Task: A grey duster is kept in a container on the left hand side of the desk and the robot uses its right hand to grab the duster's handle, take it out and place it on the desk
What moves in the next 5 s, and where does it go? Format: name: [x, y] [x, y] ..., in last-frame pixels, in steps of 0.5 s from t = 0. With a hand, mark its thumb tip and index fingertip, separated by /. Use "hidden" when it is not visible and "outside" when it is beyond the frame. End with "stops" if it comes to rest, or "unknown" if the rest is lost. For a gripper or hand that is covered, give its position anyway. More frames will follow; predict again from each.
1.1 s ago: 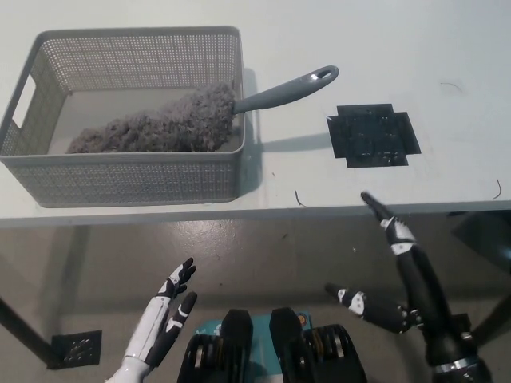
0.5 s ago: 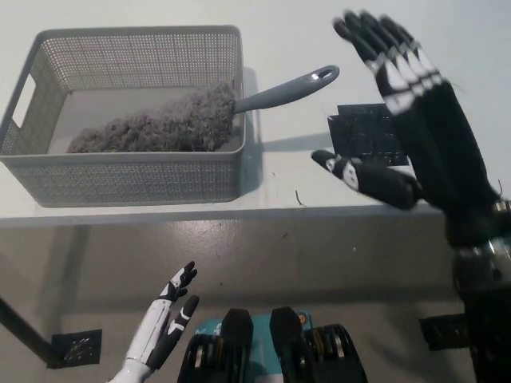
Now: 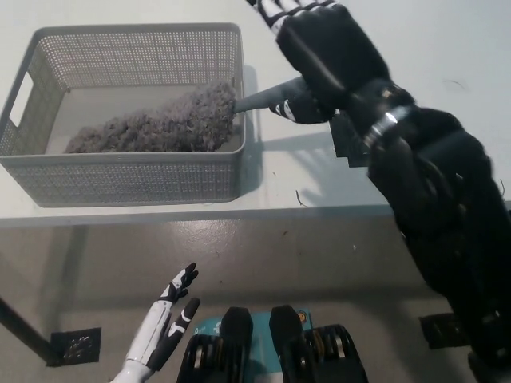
grey fluffy duster: [190, 119] [190, 119] [185, 118] [166, 114] [168, 111] [161, 98] [154, 81] [180, 39] [239, 22] [305, 34] [400, 35]
left robot hand: [197, 300]/[194, 264] [201, 303]/[198, 262] [203, 307]/[201, 266] [205, 311]/[203, 270] [205, 311]/[203, 271] [205, 312]/[203, 273] [205, 312]/[203, 273] [206, 312]/[204, 272] [206, 313]/[204, 273] [205, 316]/[204, 275] [203, 321]/[201, 280]
right robot hand: [271, 108]/[241, 0] [281, 117]/[245, 20] [274, 129]/[246, 49] [267, 128]/[243, 77] [270, 120]/[249, 89] [264, 117]/[251, 90] [261, 114]/[255, 86] [282, 81]/[287, 47] [326, 66]/[336, 22] [374, 76]/[384, 20] [451, 86]/[462, 11]

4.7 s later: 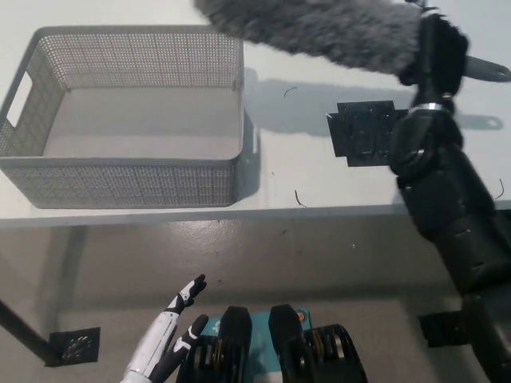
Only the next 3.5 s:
grey fluffy duster: [342, 30] [439, 38] [401, 95] [373, 139] [378, 145] [382, 149] stops
left robot hand: [205, 316]/[204, 276] [202, 324]/[200, 283] [202, 324]/[200, 283] [203, 324]/[200, 283] [203, 324]/[200, 284] [203, 324]/[200, 285] [203, 327]/[199, 289] [203, 329]/[199, 293]
right robot hand: [403, 77]/[410, 10] [483, 92]/[497, 11] [452, 124]/[457, 48] [424, 152]/[422, 83] [440, 133]/[450, 71] [450, 120]/[474, 58] [387, 205]/[412, 136] [336, 274]/[363, 199]

